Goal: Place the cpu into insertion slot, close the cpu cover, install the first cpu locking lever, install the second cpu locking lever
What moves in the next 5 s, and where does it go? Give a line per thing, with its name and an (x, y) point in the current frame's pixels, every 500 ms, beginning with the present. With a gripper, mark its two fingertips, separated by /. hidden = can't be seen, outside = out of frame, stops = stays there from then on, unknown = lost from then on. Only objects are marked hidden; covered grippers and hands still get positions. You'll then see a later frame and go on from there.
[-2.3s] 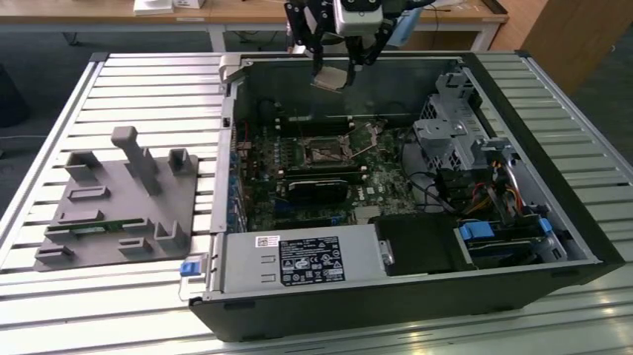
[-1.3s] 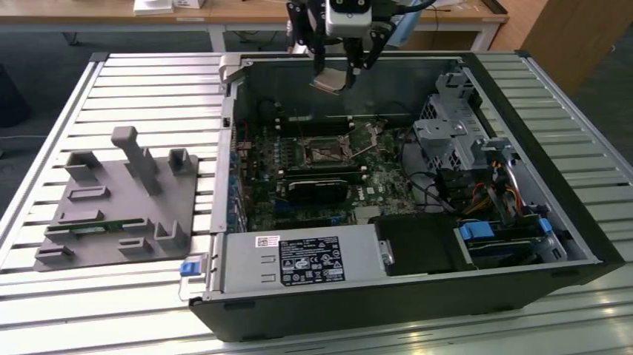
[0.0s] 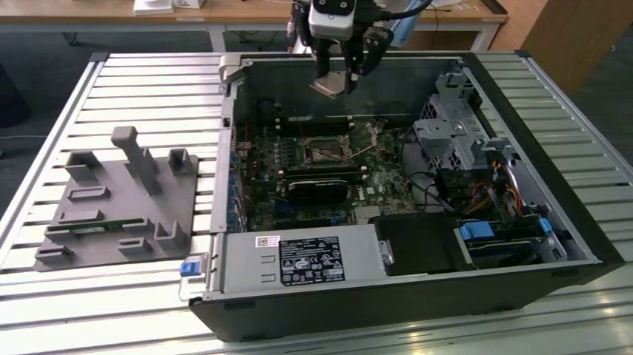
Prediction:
square silver CPU: (331, 85) (331, 86) (331, 89) (331, 93) (331, 96) (331, 100) (331, 102) (331, 104) (330, 107) stops
gripper: (348, 100)/(324, 87) (348, 103)/(325, 89) (347, 107)/(326, 92) (346, 110)/(327, 94) (345, 114)/(328, 98) (344, 118)/(329, 101) (343, 121)/(330, 103) (342, 123)/(331, 105) (340, 126)/(331, 108) (340, 129)/(332, 110) (339, 131)/(332, 113)

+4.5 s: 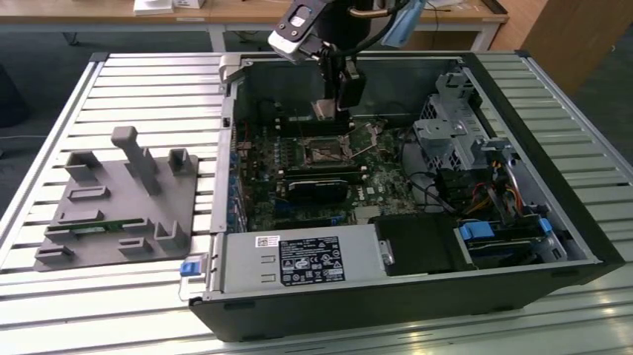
square silver CPU: (329, 109) (329, 112) (329, 113) (328, 113) (328, 114) (329, 115) (331, 117) (332, 120) (331, 121) stops
gripper: (340, 129)/(332, 110) (339, 131)/(332, 113) (338, 133)/(332, 114) (336, 131)/(331, 113) (335, 132)/(330, 114) (338, 134)/(332, 116) (340, 136)/(335, 118) (340, 138)/(335, 120) (339, 137)/(334, 120) stops

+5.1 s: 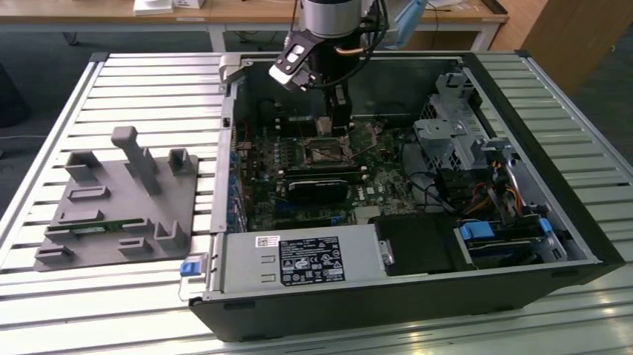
square silver CPU: (330, 125) (330, 127) (329, 129) (327, 130) (327, 133) (327, 136) (326, 139) (326, 141) stops
gripper: (337, 142)/(332, 125) (336, 145)/(332, 128) (335, 147)/(331, 130) (334, 148)/(330, 131) (333, 150)/(329, 133) (333, 153)/(329, 136) (332, 156)/(328, 139) (332, 158)/(328, 141) stops

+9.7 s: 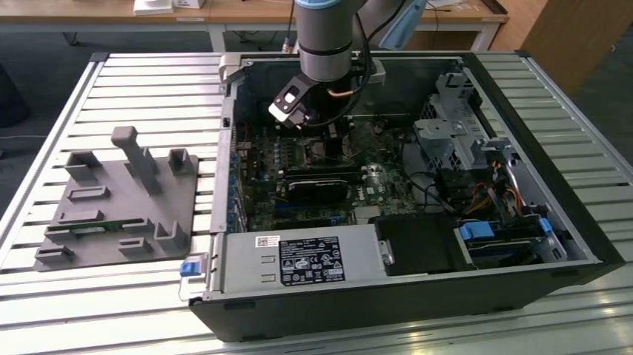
gripper: (330, 168)/(326, 149) (330, 168)/(326, 149) (329, 168)/(325, 149) (329, 167)/(325, 148) (328, 167)/(325, 148) (329, 165)/(325, 145) (330, 161)/(326, 142) (330, 158)/(327, 146) stops

